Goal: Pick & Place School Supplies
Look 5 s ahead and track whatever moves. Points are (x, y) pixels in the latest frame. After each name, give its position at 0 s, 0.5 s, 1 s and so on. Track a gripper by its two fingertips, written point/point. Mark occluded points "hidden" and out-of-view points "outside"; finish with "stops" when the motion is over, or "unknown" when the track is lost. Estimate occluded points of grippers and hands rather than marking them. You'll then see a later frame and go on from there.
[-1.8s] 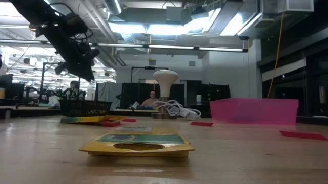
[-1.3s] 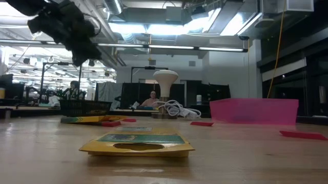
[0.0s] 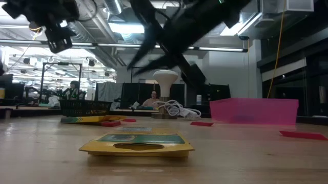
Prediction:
robot's left gripper: (73, 33)/(68, 16) (75, 26)/(70, 10) (75, 26)/(71, 10) (75, 26)/(71, 10) (75, 26)/(71, 10) (79, 23)/(75, 8) (79, 23)/(75, 8) (78, 22)/(75, 8) (79, 22)/(75, 8) (81, 18)/(78, 4) (79, 14)/(75, 0)
robot's right gripper: (127, 65)/(132, 71) (135, 86)/(145, 97) (119, 98)/(128, 108) (116, 105)/(124, 115) (120, 109)/(123, 112) (120, 110)/(121, 110) (117, 107)/(121, 112) (118, 107)/(122, 112) (118, 106)/(121, 110) (114, 105)/(118, 109) (95, 77)/(99, 81)

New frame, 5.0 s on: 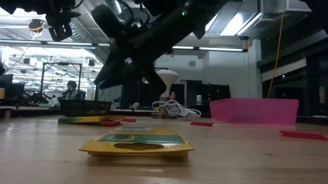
yellow and green crayon box: (91, 120) (91, 120) (91, 120) (91, 120) (86, 119) (86, 116) (84, 103) (89, 100) (97, 112) (105, 123) (105, 123)
robot's left gripper: (79, 14)/(75, 0) (75, 8)/outside (73, 8)/outside (73, 8)/outside (73, 7)/outside (73, 7)/outside (73, 2)/outside (53, 20)/(44, 4) (31, 31)/(20, 8) (52, 53)/(52, 27) (70, 81)/(75, 59)
robot's right gripper: (95, 77)/(99, 81) (115, 96)/(116, 94) (121, 104)/(121, 98) (121, 117)/(120, 112) (116, 115)/(116, 111) (115, 112)/(115, 112) (99, 75)/(99, 75) (105, 32)/(105, 32) (109, 26)/(109, 26) (128, 34)/(133, 40) (134, 68)/(138, 71)

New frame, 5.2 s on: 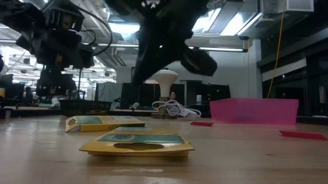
yellow and green crayon box: (105, 123) (105, 123) (105, 123) (105, 123) (107, 125) (105, 123) (105, 94) (97, 63) (85, 75) (86, 88) hidden
robot's left gripper: (75, 89)/(80, 68) (80, 101)/(87, 82) (85, 110)/(93, 93) (89, 124)/(97, 108) (94, 126)/(102, 110) (95, 120)/(95, 119) (100, 87)/(100, 85) (89, 61)/(90, 60) (77, 71)/(78, 71) (80, 84)/(81, 84) (84, 90)/(87, 89)
robot's right gripper: (134, 78)/(135, 79) (140, 97)/(140, 97) (137, 112)/(137, 112) (131, 108)/(131, 108) (124, 112)/(124, 112) (115, 111)/(115, 111) (114, 33)/(114, 33) outside (148, 1)/(149, 1) outside outside

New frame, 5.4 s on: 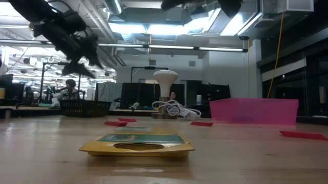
yellow and green crayon box: (139, 142) (139, 142) (139, 142) (134, 142) (128, 142) (118, 140) (110, 139) (109, 139) (109, 139) (110, 139) (111, 140)
robot's left gripper: (96, 76)/(103, 68) (80, 39)/(79, 23) (68, 33)/(69, 18) (61, 40)/(65, 19) (49, 54)/(49, 52) (58, 88)/(58, 88) (75, 127)/(75, 127) (81, 133)/(81, 133) (93, 126)/(93, 126) (91, 137)/(91, 137) (93, 139)/(93, 139)
robot's right gripper: (163, 2)/(163, 2) (198, 62)/(203, 66) (196, 75)/(197, 77) (209, 112)/(210, 112) (178, 139)/(178, 139) (168, 133)/(168, 133) (146, 118)/(146, 118) (153, 117)/(153, 117) (162, 125)/(162, 125) (155, 121)/(155, 121) (161, 119)/(161, 119)

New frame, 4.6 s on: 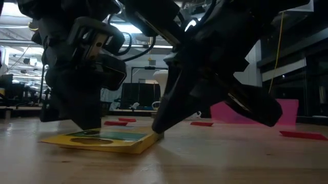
yellow and green crayon box: (110, 139) (111, 140) (111, 140) (170, 107) (161, 108) (162, 108) (163, 109) (166, 110) stops
robot's left gripper: (93, 137)/(93, 137) (93, 139)/(93, 139) (95, 137)/(95, 137) (143, 60)/(143, 60) (157, 51)/(157, 51) (117, 51)/(115, 42) (129, 82)/(104, 69) (150, 82)/(126, 69) (164, 90)/(140, 79) (167, 97)/(142, 84) (164, 87)/(145, 77)
robot's right gripper: (153, 120)/(153, 120) (168, 120)/(168, 120) (170, 136)/(170, 136) (161, 139)/(161, 139) (155, 135)/(155, 135) (157, 135)/(157, 135) (159, 138)/(159, 138) (165, 140)/(165, 140) (164, 139)/(164, 139) (162, 137)/(162, 137) (156, 132)/(156, 132)

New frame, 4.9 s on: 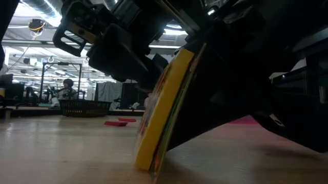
yellow and green crayon box: (166, 111) (166, 111) (141, 118) (113, 104) (133, 71) (95, 68) (95, 93) hidden hidden hidden hidden
robot's left gripper: (165, 87)/(145, 76) (156, 96)/(142, 89) (126, 92)/(122, 89) (99, 81)/(95, 79) (121, 56)/(120, 56) (88, 56)/(89, 56) (88, 83)/(90, 82) (86, 83)/(92, 83) (117, 55)/(122, 49) (104, 63)/(101, 52) (98, 88)/(84, 88)
robot's right gripper: (157, 133)/(157, 133) (153, 128)/(153, 128) (148, 105)/(148, 105) (207, 112)/(207, 112) (221, 114)/(221, 114) (216, 110)/(216, 110) (212, 100)/(212, 100) (214, 97)/(214, 97) (208, 91)/(208, 91) (174, 45)/(179, 50) (146, 37)/(151, 42)

